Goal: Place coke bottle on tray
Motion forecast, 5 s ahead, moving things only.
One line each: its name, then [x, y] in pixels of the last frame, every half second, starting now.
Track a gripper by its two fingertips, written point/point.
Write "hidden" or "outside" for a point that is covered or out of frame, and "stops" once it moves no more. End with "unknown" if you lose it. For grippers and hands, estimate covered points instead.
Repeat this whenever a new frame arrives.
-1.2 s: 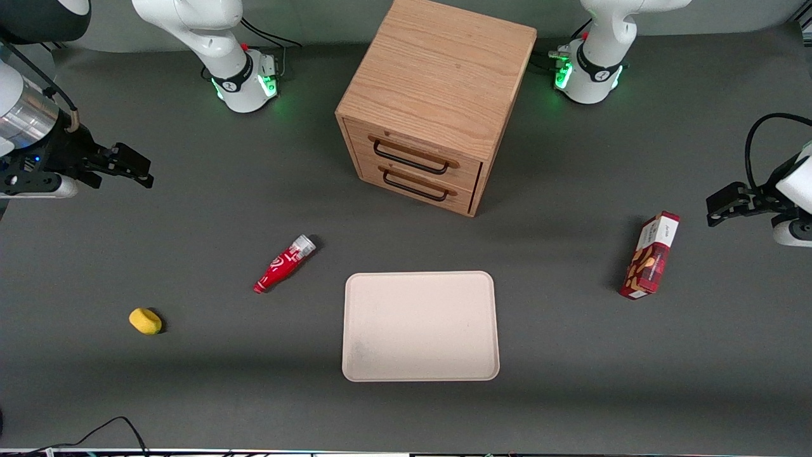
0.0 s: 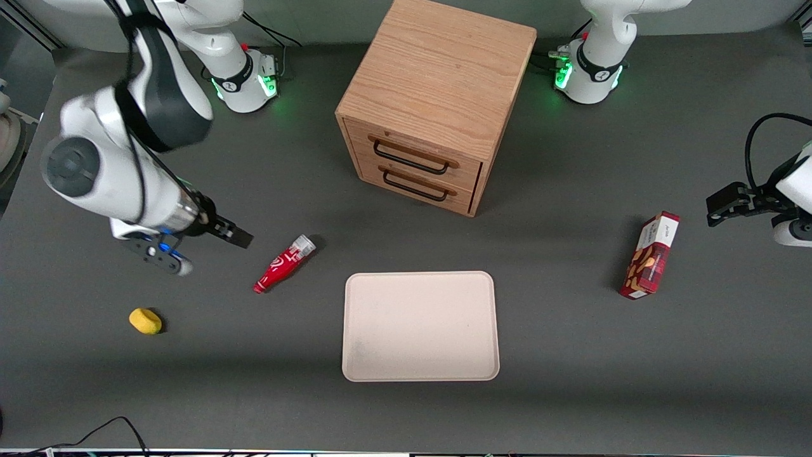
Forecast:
red coke bottle: [285, 264] [285, 264] [285, 264] [285, 267] [277, 273] [260, 293] [284, 312] [332, 315] [355, 312] [361, 314] [365, 314]
gripper: [216, 221]/[249, 240] [259, 248]/[283, 272] [274, 252]/[295, 275] [280, 255]/[296, 273] [277, 264]/[289, 277] [235, 285]/[253, 298] [281, 311]/[304, 311] [324, 313]/[344, 310] [348, 311]/[367, 310] [344, 314]/[373, 312] [342, 314]/[375, 312]

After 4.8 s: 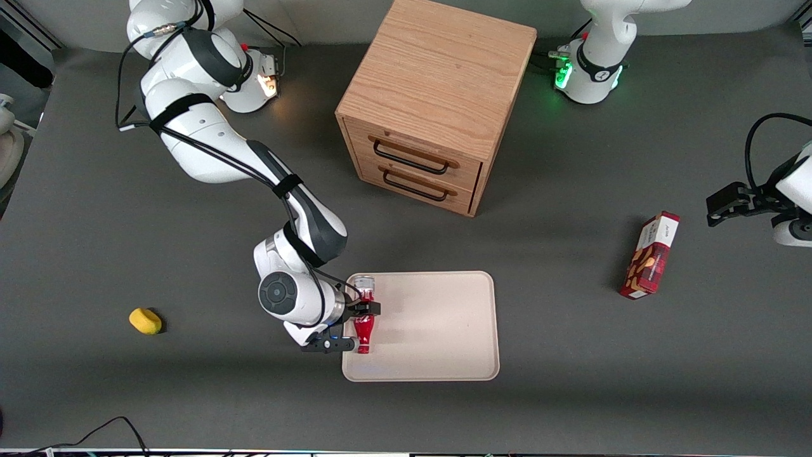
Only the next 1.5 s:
gripper: [342, 314]/[375, 312] [342, 314]/[375, 312] [342, 317]/[375, 315] [290, 323]/[328, 324]

